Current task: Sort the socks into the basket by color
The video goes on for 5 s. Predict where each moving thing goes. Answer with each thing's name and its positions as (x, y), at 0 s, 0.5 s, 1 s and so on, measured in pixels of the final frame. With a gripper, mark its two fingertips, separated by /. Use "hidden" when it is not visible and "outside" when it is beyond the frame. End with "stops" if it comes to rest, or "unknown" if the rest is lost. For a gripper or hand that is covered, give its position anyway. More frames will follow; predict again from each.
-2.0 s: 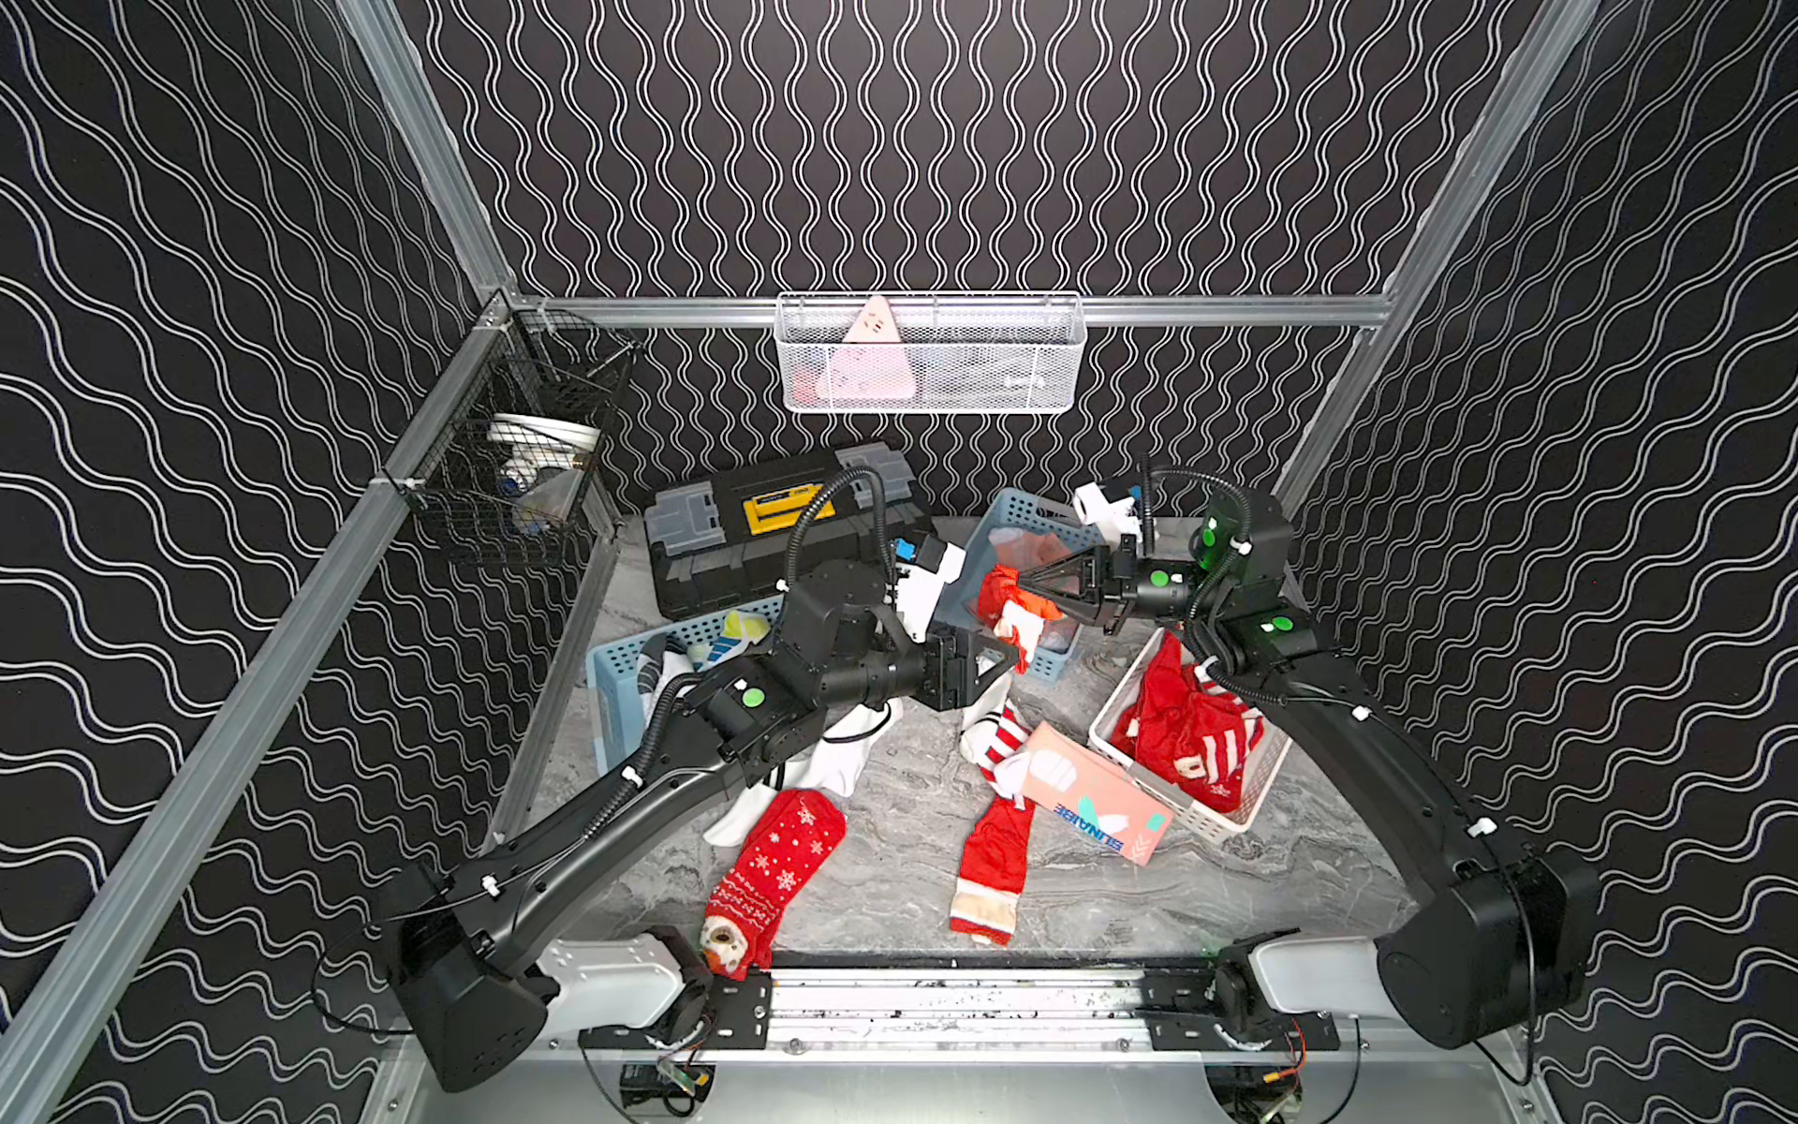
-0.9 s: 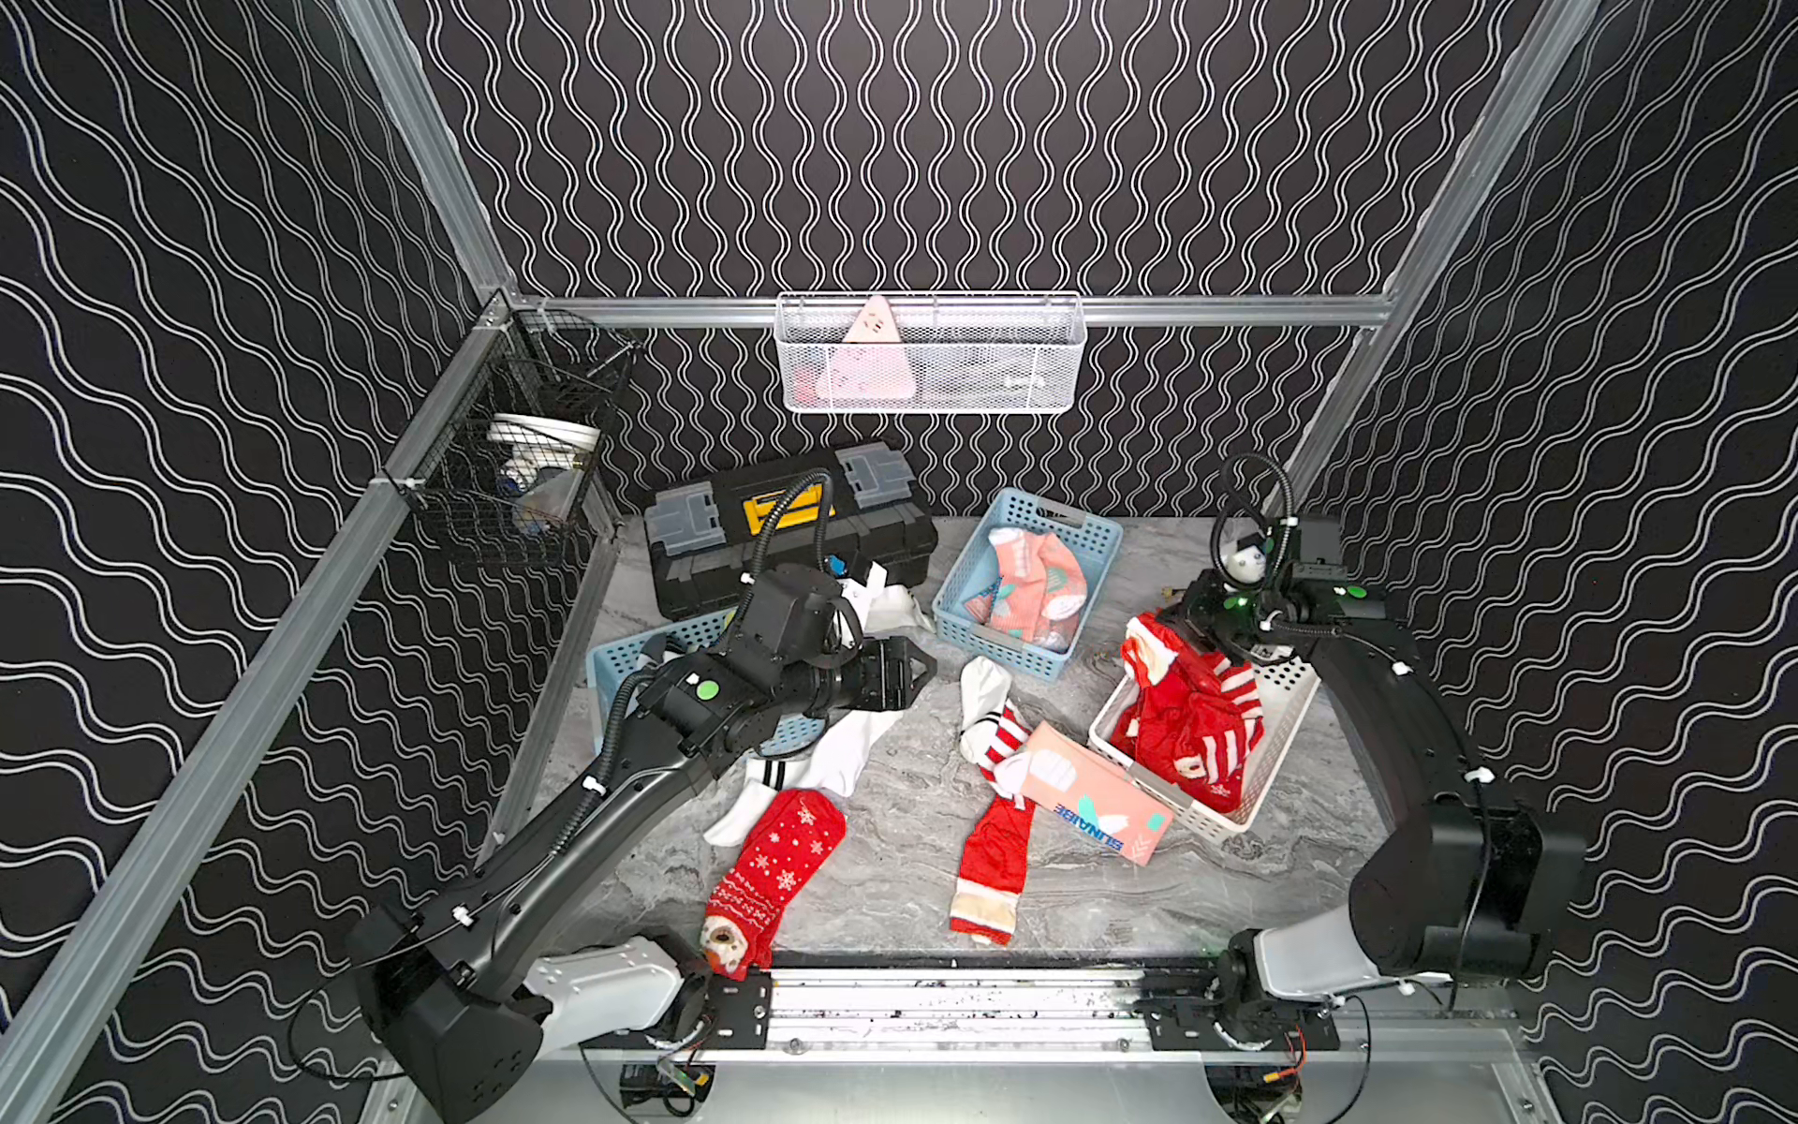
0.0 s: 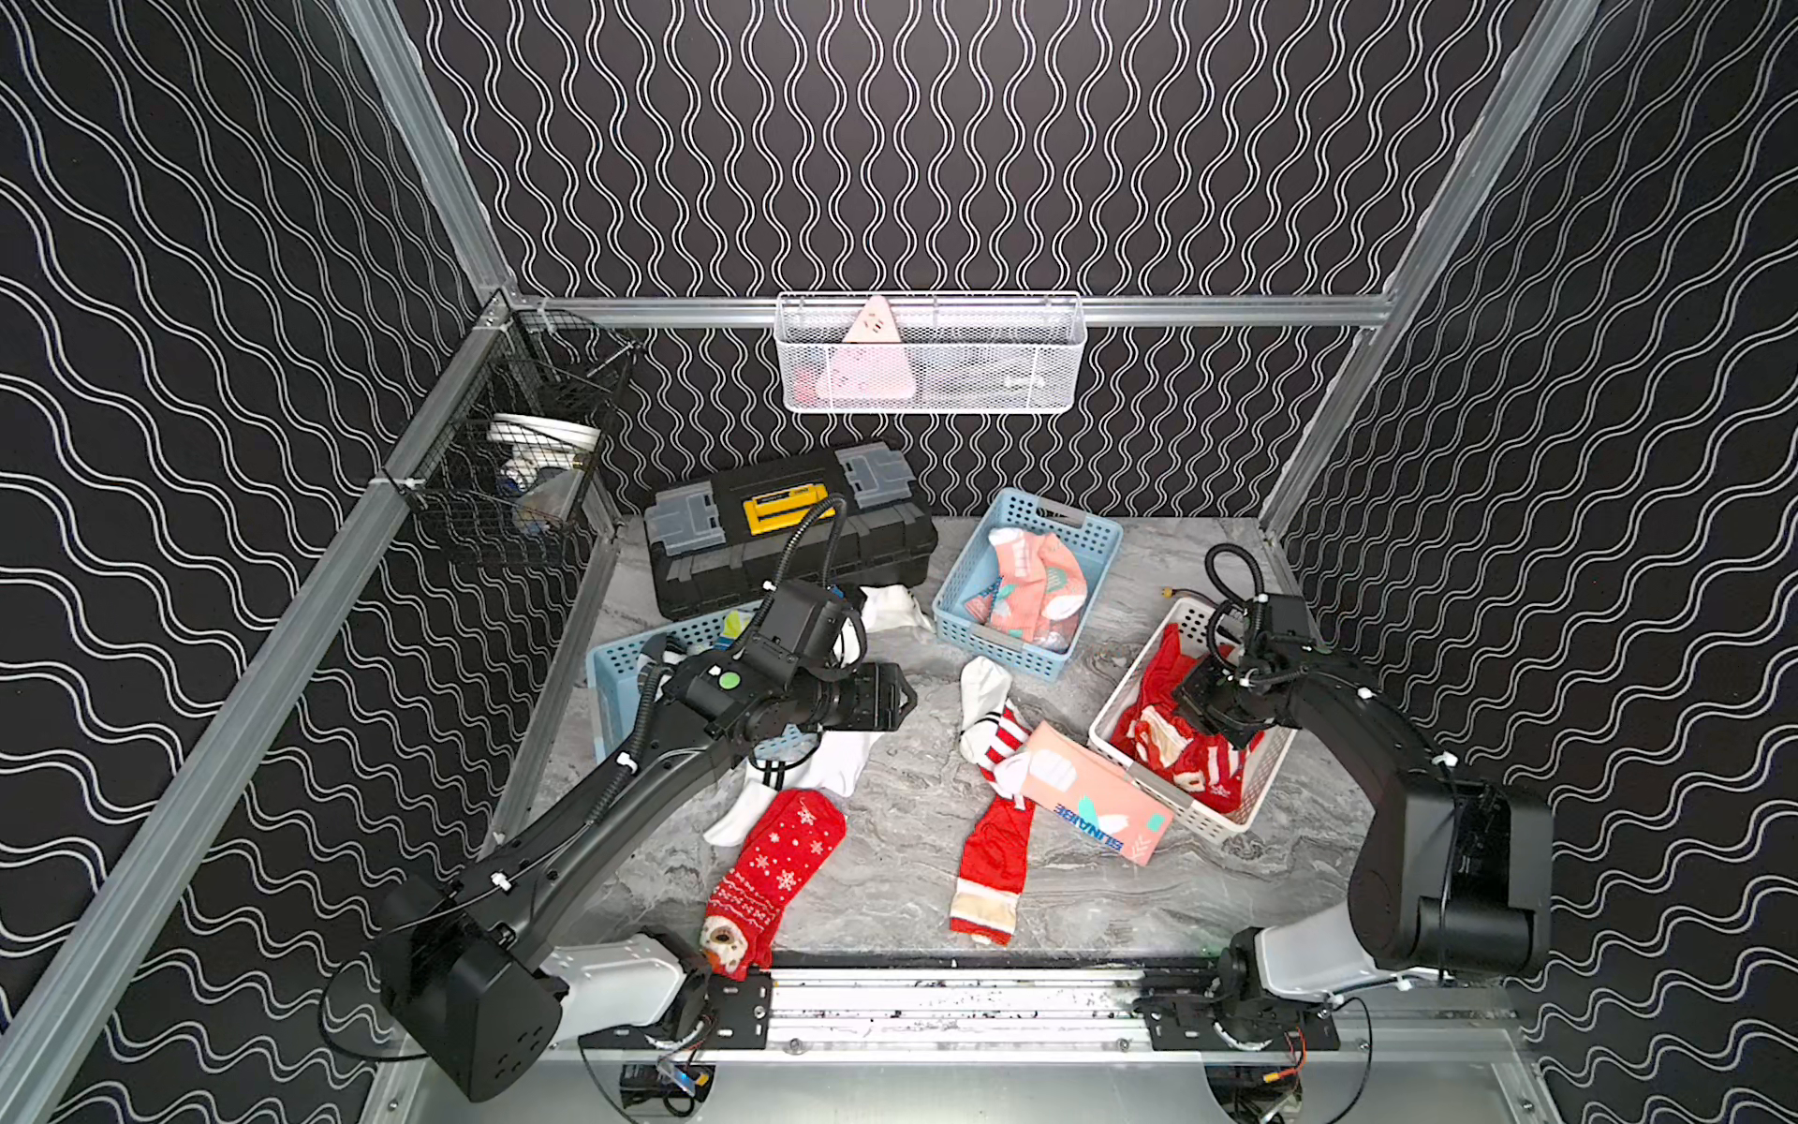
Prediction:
red snowflake sock: (770, 880) (770, 880) (770, 880) (770, 880) (778, 873) (823, 832) (889, 771) (952, 707) (1004, 657) (1011, 645) (1013, 642)
robot's left gripper: (871, 700)/(915, 700) (860, 719)/(907, 718) (794, 781)/(846, 775) (773, 805)/(824, 799) (811, 801)/(815, 801) (861, 753)/(864, 753) (907, 703)/(910, 703) (951, 646)/(954, 646) (999, 597)/(1002, 596) (1029, 579)/(1031, 579) (1034, 581)/(1036, 581)
robot's right gripper: (1175, 711)/(1177, 713) (1160, 648)/(1208, 696) (1115, 644)/(1176, 682) (1094, 657)/(1154, 693) (1088, 660)/(1148, 694) (1079, 658)/(1138, 692) (1062, 655)/(1115, 688) (1035, 642)/(1070, 675) (1005, 640)/(1024, 676) (993, 650)/(996, 658) (1000, 648)/(1001, 649)

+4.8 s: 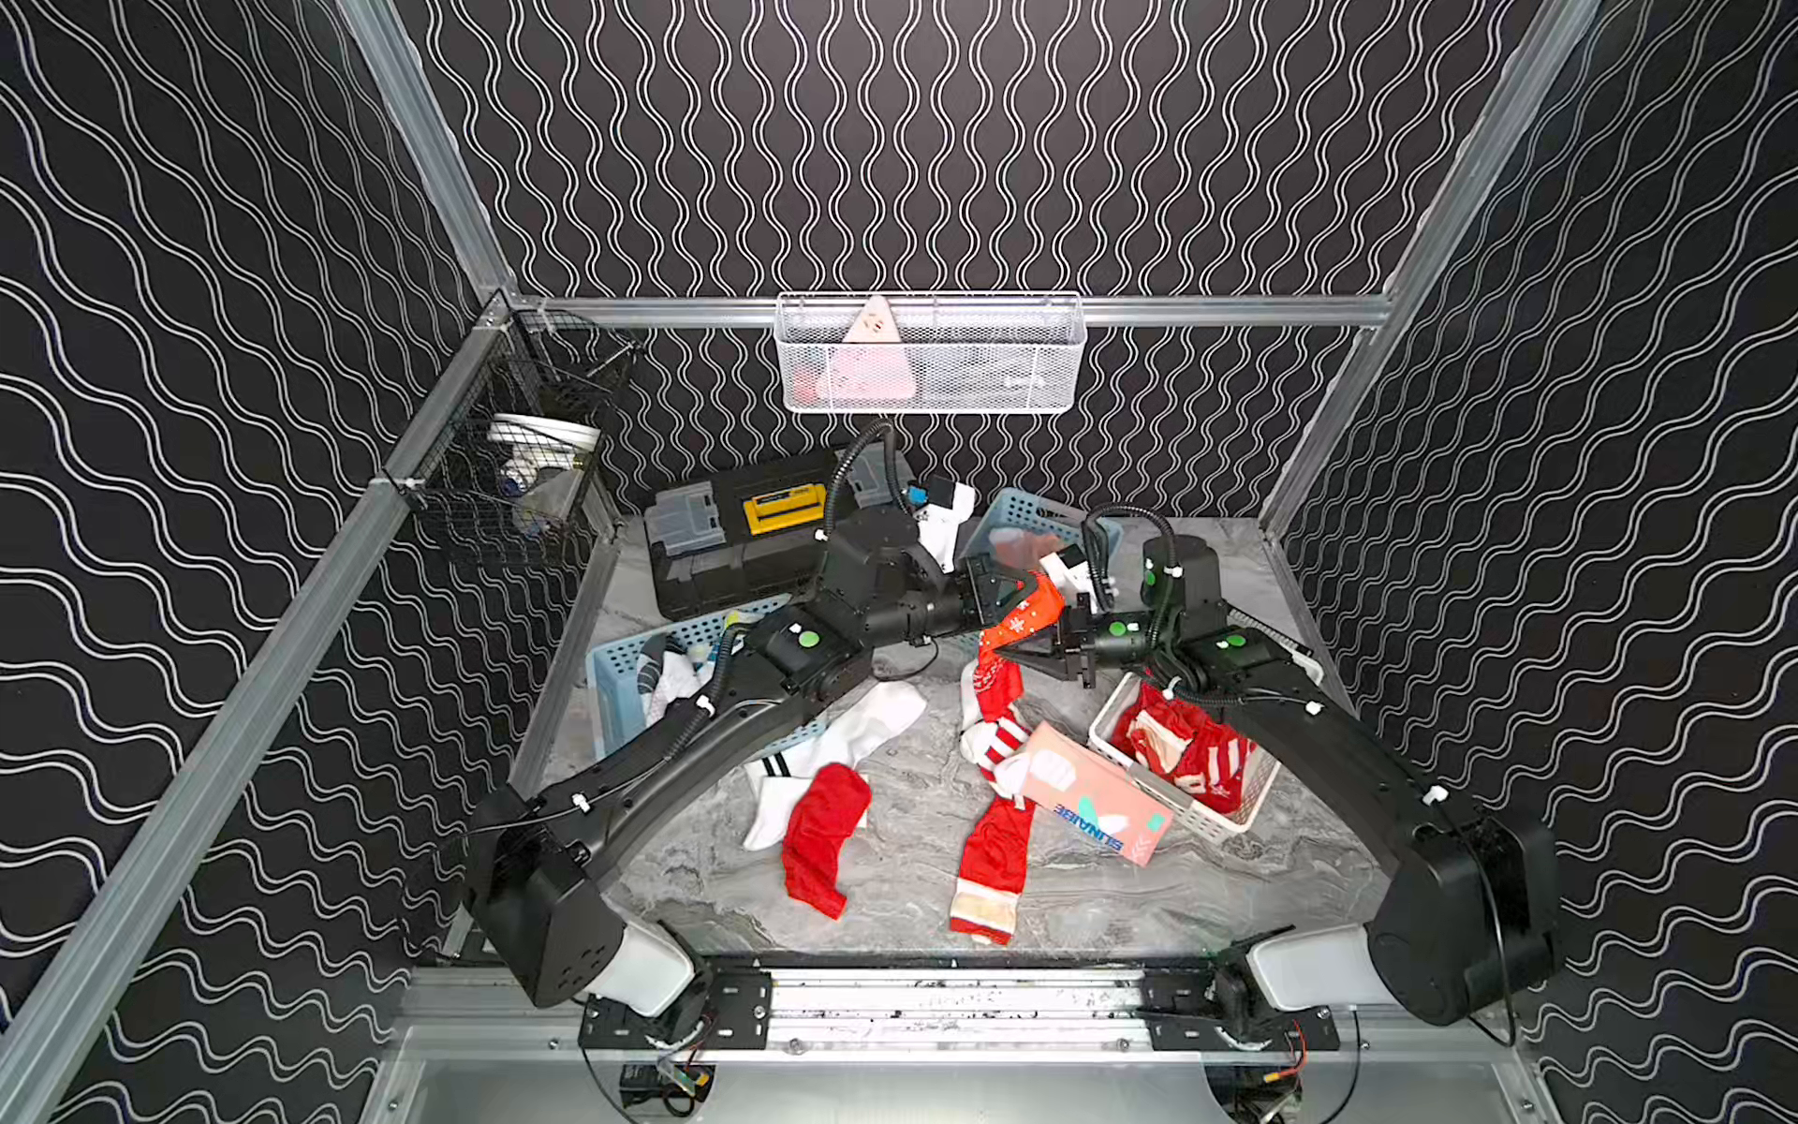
red snowflake sock: (1008, 643) (1022, 641) (1062, 641) (1151, 650) (1193, 683) (1202, 707) stops
robot's left gripper: (1033, 581)/(1035, 581) (1030, 586)/(1036, 585) (1014, 597)/(1044, 588) (983, 621)/(1023, 613) (934, 646)/(975, 642) (901, 663)/(944, 661) (895, 664)/(939, 663) (897, 650)/(941, 649) (892, 646)/(936, 644) (879, 659)/(923, 657) (865, 682)/(909, 680)
robot's right gripper: (995, 647)/(996, 649) (1011, 645)/(1012, 646) (1055, 629)/(1056, 630) (1141, 608)/(1142, 609) (1193, 668)/(1194, 670) (1197, 751)/(1199, 753) (1203, 715)/(1226, 743) (1197, 663)/(1241, 707) (1166, 706)/(1201, 738) (1169, 742)/(1206, 776) (1187, 681)/(1228, 718)

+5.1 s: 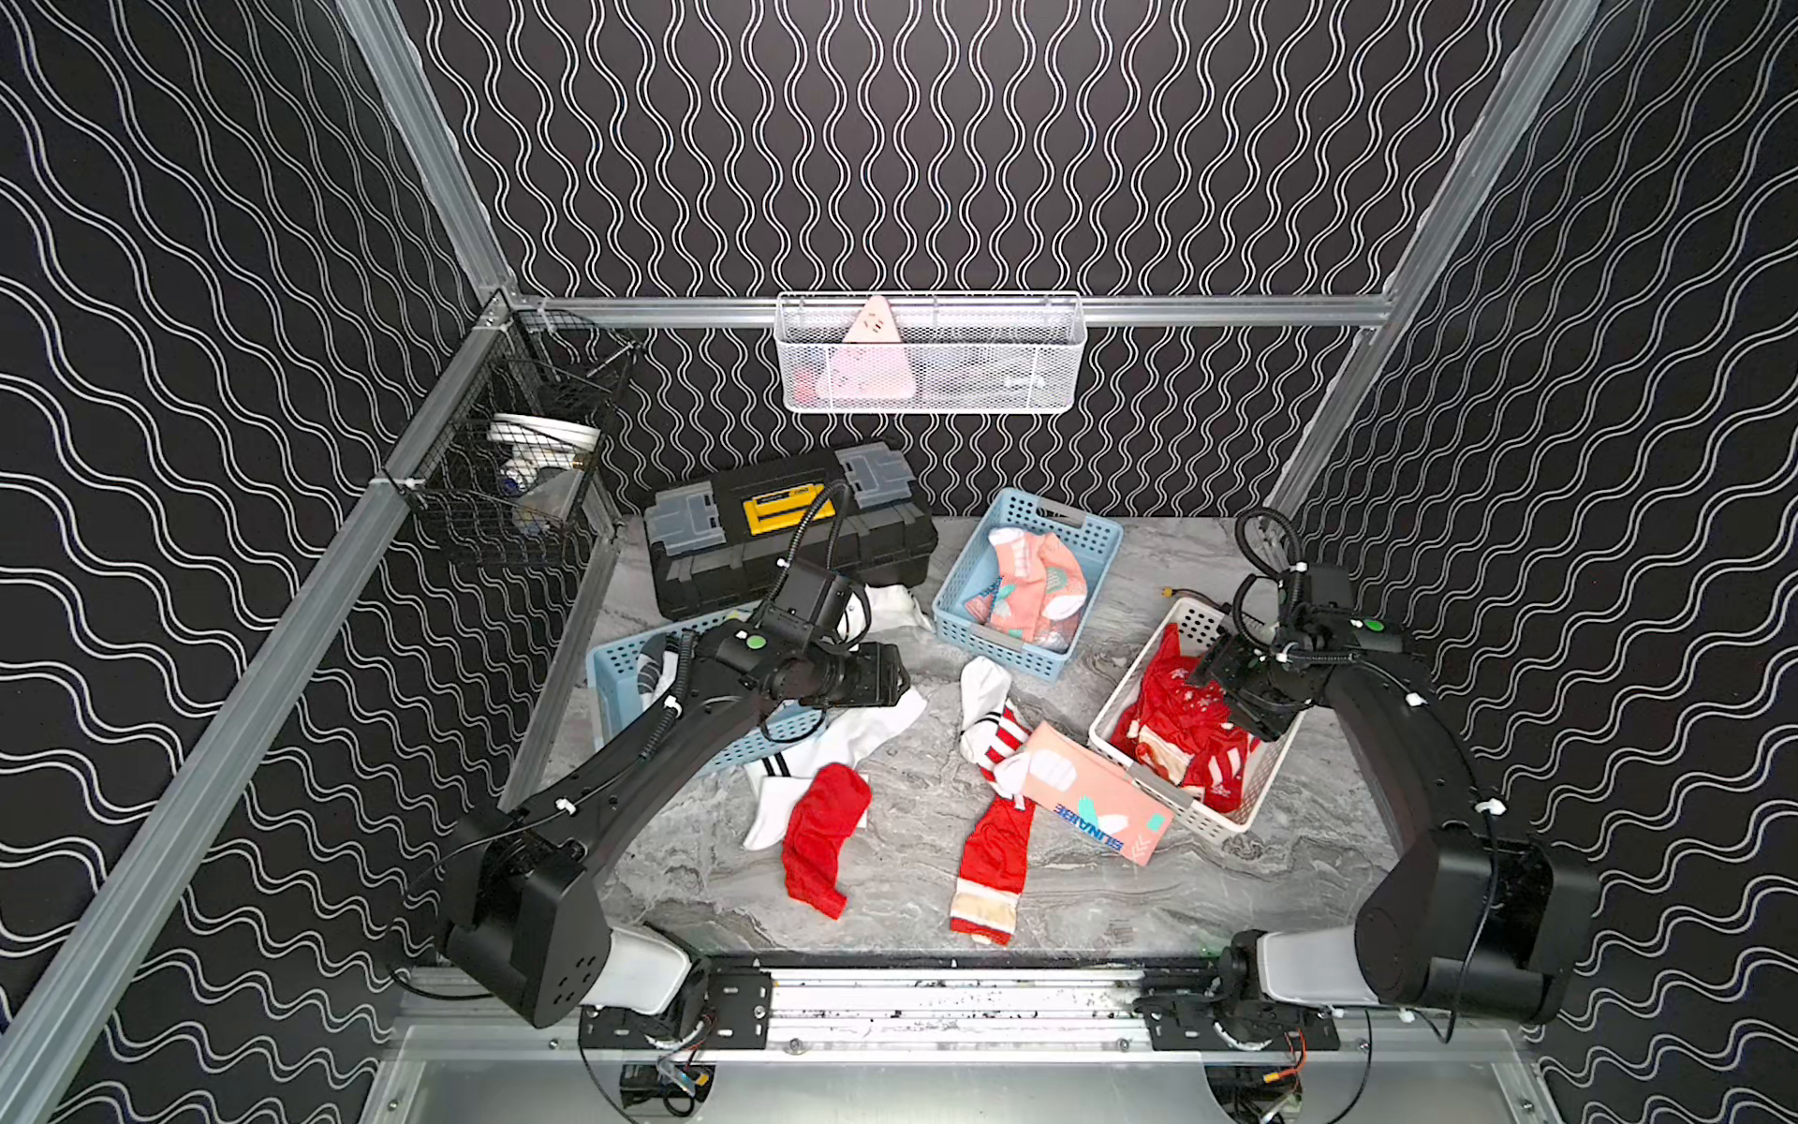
plain red sock: (823, 837) (823, 837) (823, 837) (825, 846) (833, 850) (875, 800) (932, 732) (971, 709) (1010, 685) (1062, 664) (1132, 645)
short white sock with black stripes: (778, 801) (778, 801) (778, 801) (782, 804) (791, 808) (806, 808) (820, 806) stops
robot's left gripper: (864, 685)/(908, 683) (845, 716)/(891, 713) (810, 787)/(860, 784) (798, 828)/(845, 828) (834, 815)/(837, 815) (862, 775)/(865, 775) (926, 696)/(928, 696) (991, 642)/(993, 642) (1022, 624)/(1023, 624) (1009, 625)/(1038, 621) (950, 624)/(992, 620)
robot's right gripper: (1188, 679)/(1229, 717) (1182, 686)/(1227, 728) (1149, 667)/(1199, 709) (1139, 670)/(1193, 715) (1136, 669)/(1188, 713) (1128, 662)/(1179, 706) (1106, 643)/(1152, 682) (1035, 627)/(1066, 655) (1018, 644)/(1023, 648) (1030, 634)/(1032, 635) (1123, 603)/(1125, 605)

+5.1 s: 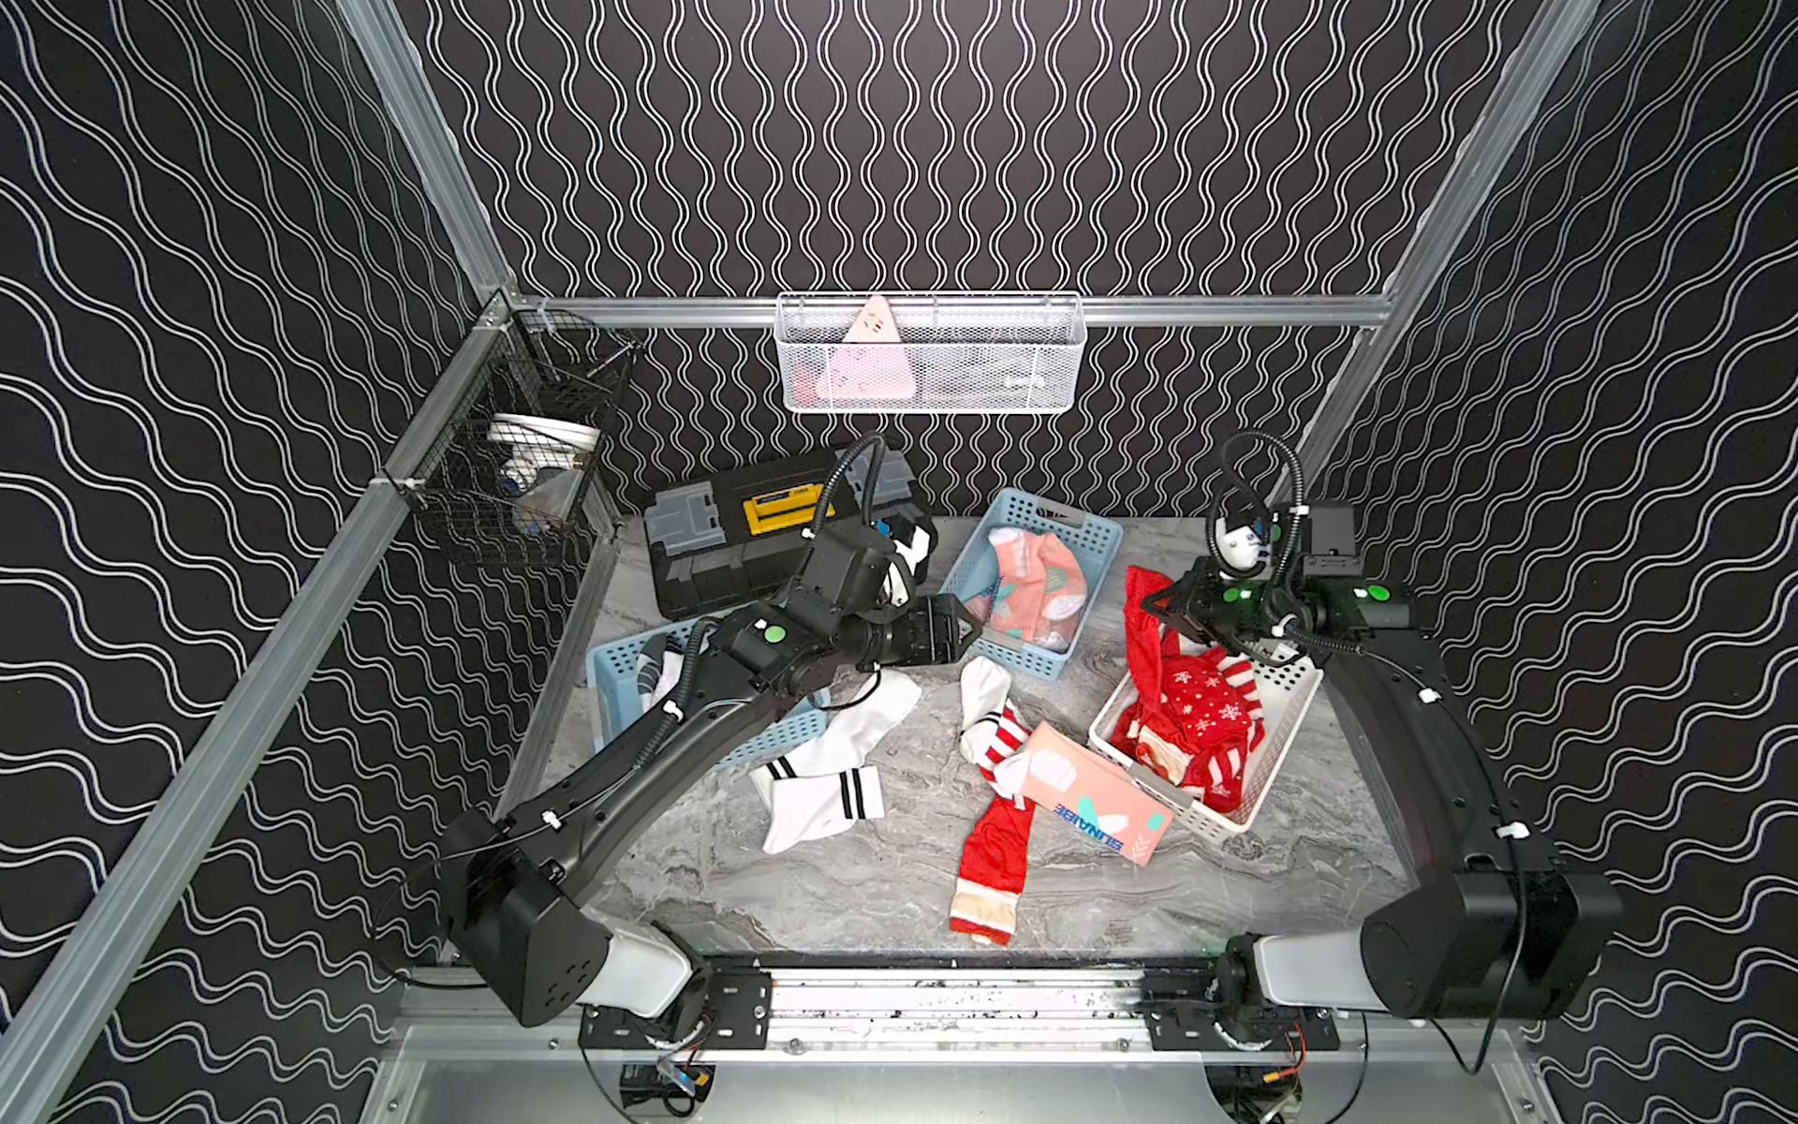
plain red sock: (1146, 641) (1178, 666) (1184, 682) (1190, 692) stops
small white sock: (983, 708) (983, 708) (983, 708) (983, 708) (983, 708) (983, 712) (983, 715) (983, 700) (983, 666) (867, 640) (754, 668)
robot's left gripper: (937, 631)/(980, 627) (914, 678)/(958, 678) (919, 695)/(962, 697) (941, 711)/(985, 716) (956, 714)/(1000, 723) (962, 723)/(1006, 735) (975, 725)/(996, 731) (985, 714)/(988, 715) (987, 677)/(989, 678) (873, 616)/(876, 616) (734, 646)/(737, 645)
robot's right gripper: (1142, 604)/(1144, 605) (1209, 649)/(1211, 651) (1215, 699)/(1216, 701) (1216, 671)/(1245, 704) (1219, 661)/(1255, 702) (1193, 685)/(1204, 695) (1177, 716)/(1184, 722) (1170, 680)/(1199, 709) (1147, 634)/(1199, 675) (1117, 642)/(1178, 682) (1091, 641)/(1152, 677)

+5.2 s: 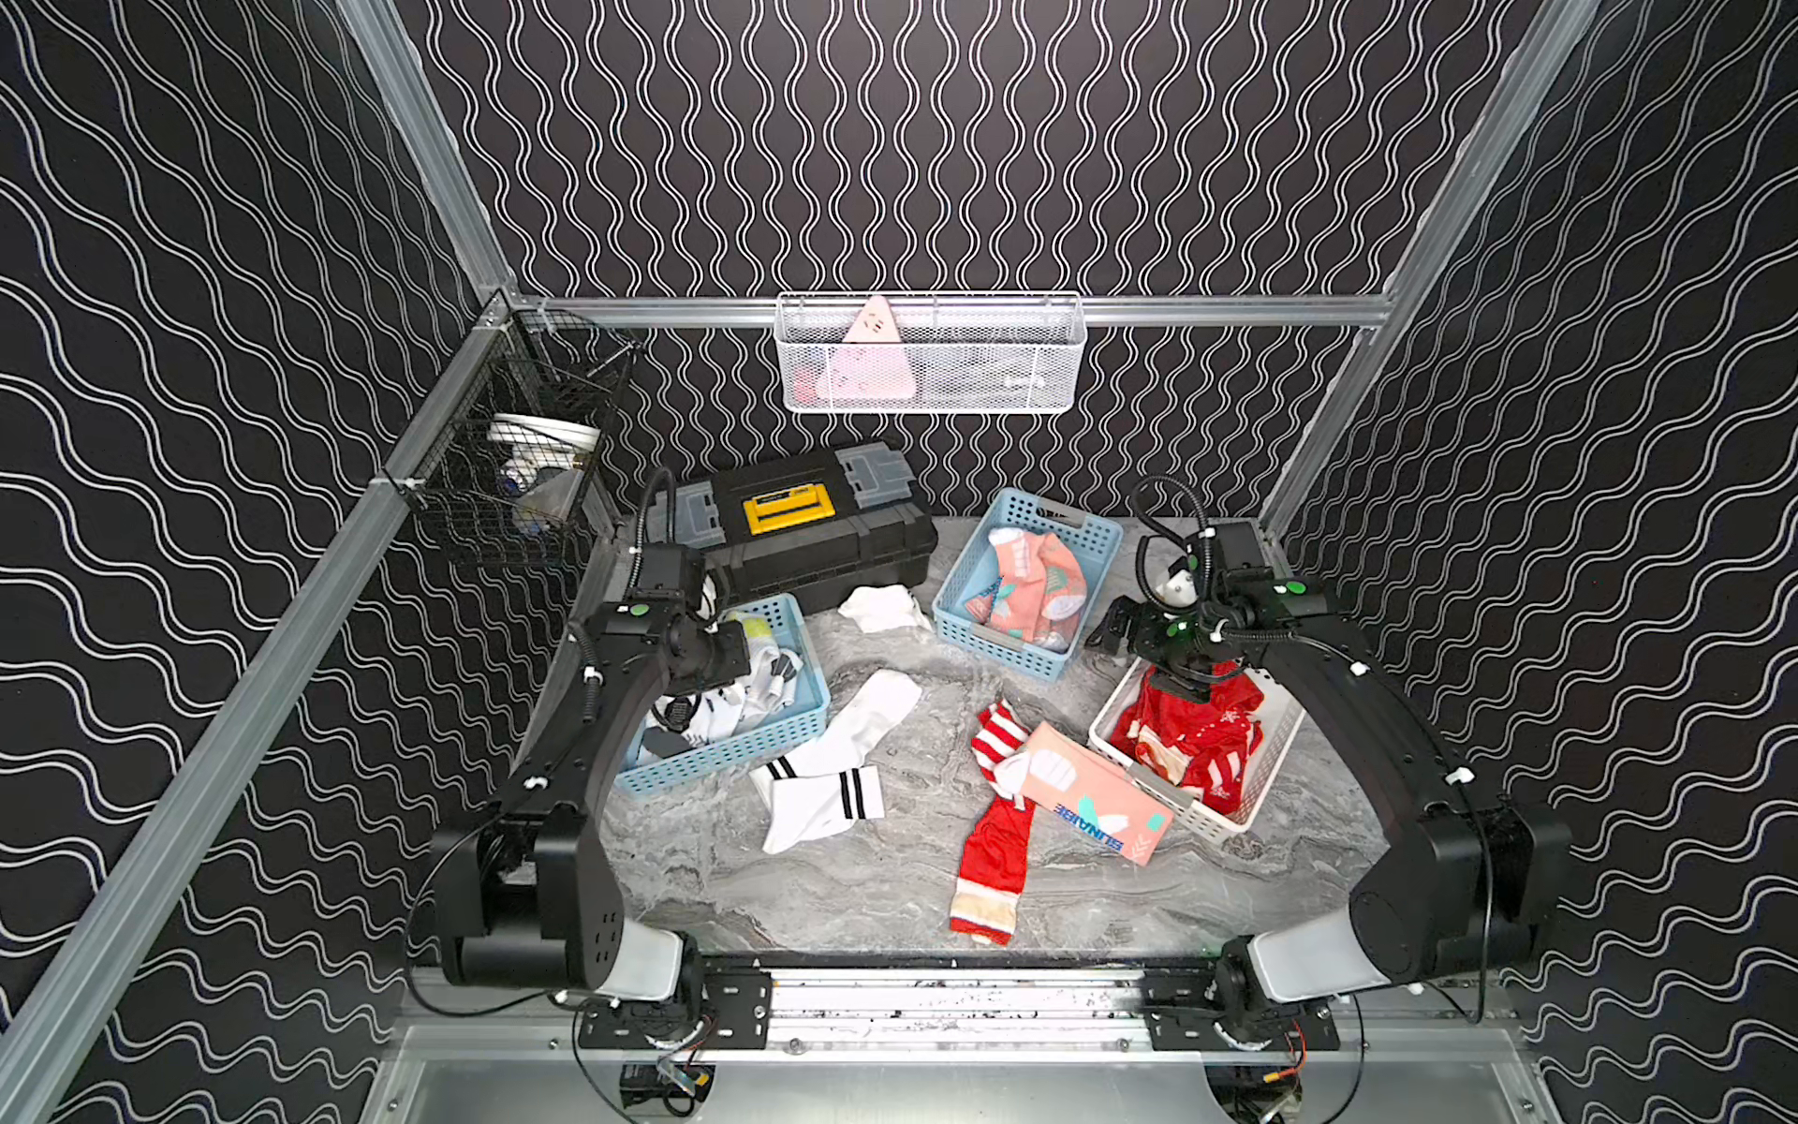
long white sock with black stripes: (846, 733) (846, 733) (846, 733) (846, 733) (846, 733) (846, 733) (846, 733) (848, 732) (848, 706) (838, 665) (735, 659)
short white sock with black stripes: (820, 806) (820, 806) (820, 806) (820, 806) (820, 806) (820, 806) (820, 806) (823, 806) (838, 801) (853, 797) (860, 795)
robot's left gripper: (732, 669)/(735, 668) (743, 703)/(758, 699) (722, 660)/(767, 647) (750, 666)/(796, 658) (851, 692)/(897, 697) (860, 723)/(906, 734) (843, 741)/(887, 753) (860, 744)/(871, 747) (884, 703)/(886, 704) (875, 650)/(878, 650) (720, 595)/(723, 595)

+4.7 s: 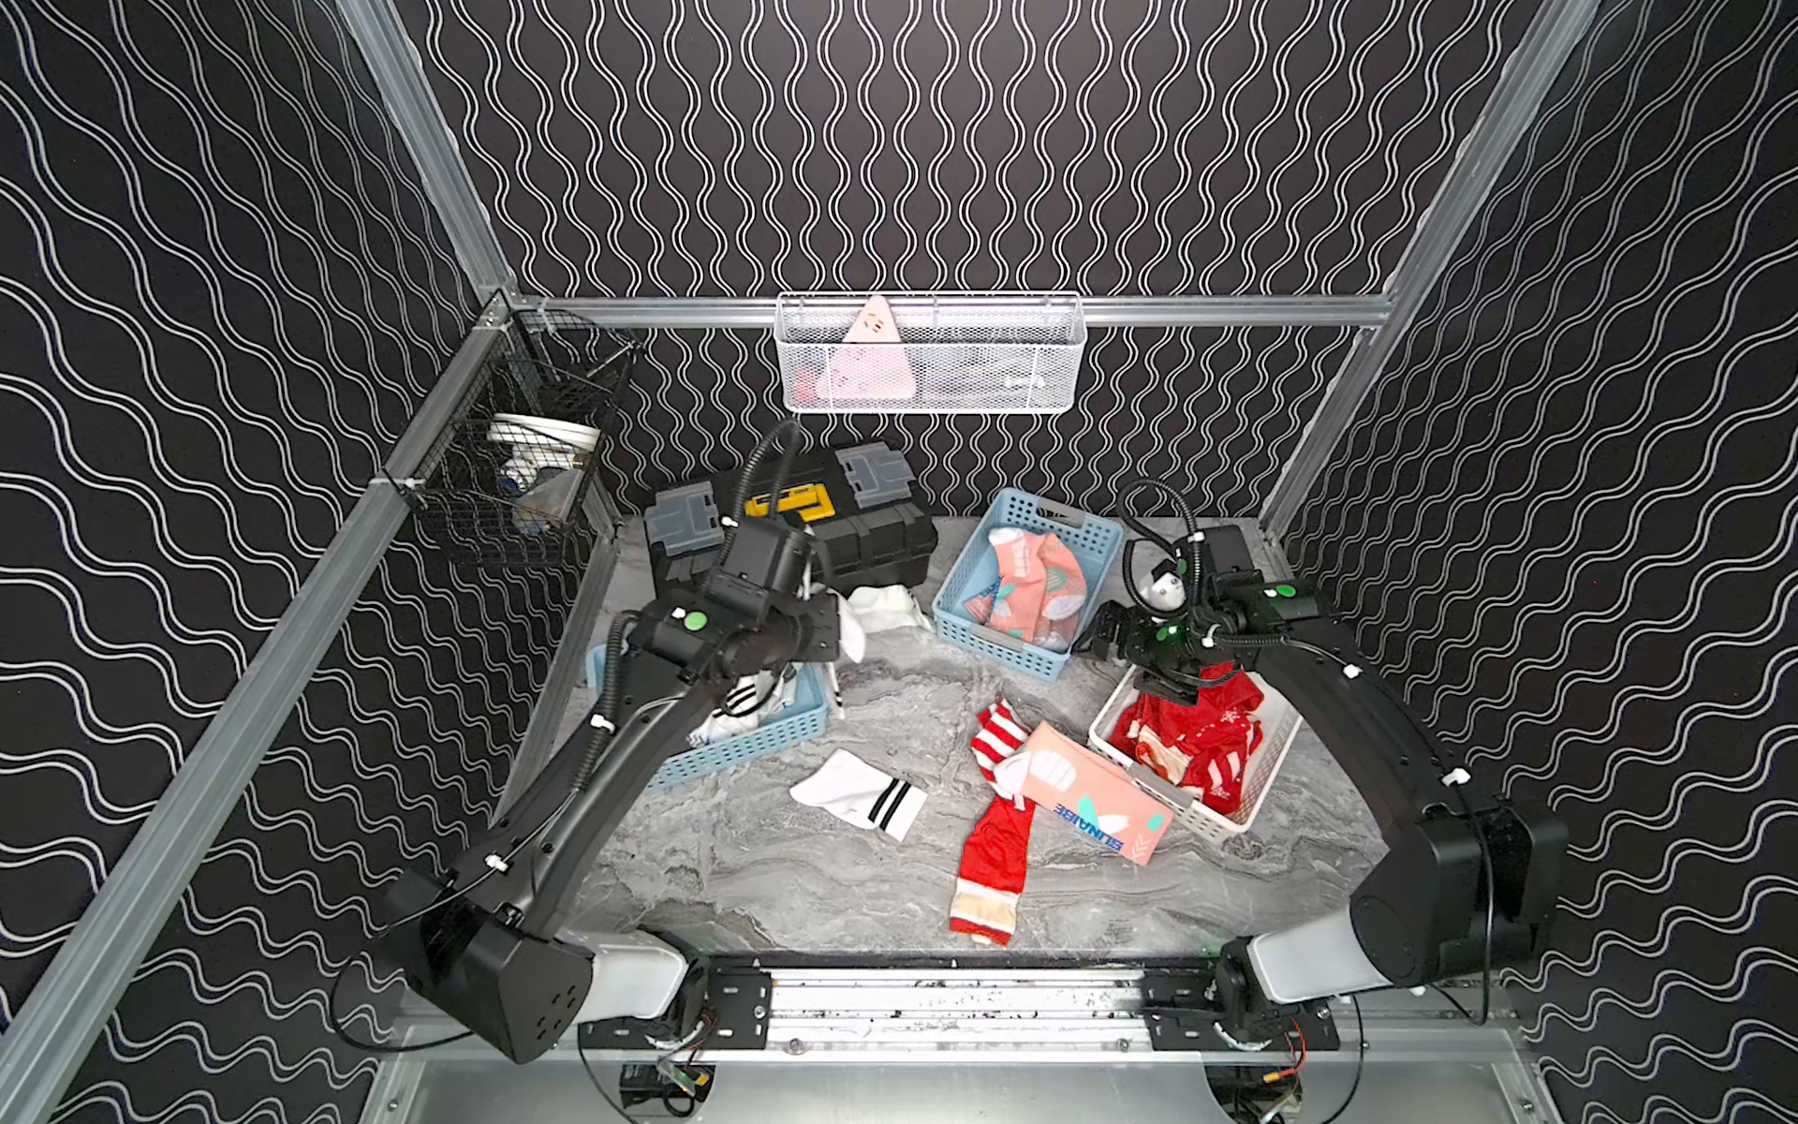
long white sock with black stripes: (834, 649) (668, 665) (652, 678) (674, 690) (694, 701) (711, 708) stops
robot's left gripper: (820, 624)/(823, 624) (674, 609)/(678, 608) (670, 668)/(673, 667) (695, 703)/(698, 702) (718, 712)/(721, 711) (694, 686)/(731, 672) (724, 663)/(763, 653) (771, 675)/(810, 668) (786, 678)/(825, 671) (792, 680)/(831, 674) (799, 671)/(839, 663)
robot's right gripper: (1073, 651)/(1133, 683) (1067, 658)/(1125, 691) (1066, 660)/(1125, 693) (1065, 656)/(1124, 687) (1061, 663)/(1121, 693) (1048, 661)/(1109, 689) (1013, 693)/(1078, 707) (1013, 741)/(1081, 742) (1015, 763)/(1073, 759) (1012, 753)/(1064, 748) (1002, 746)/(1068, 729)

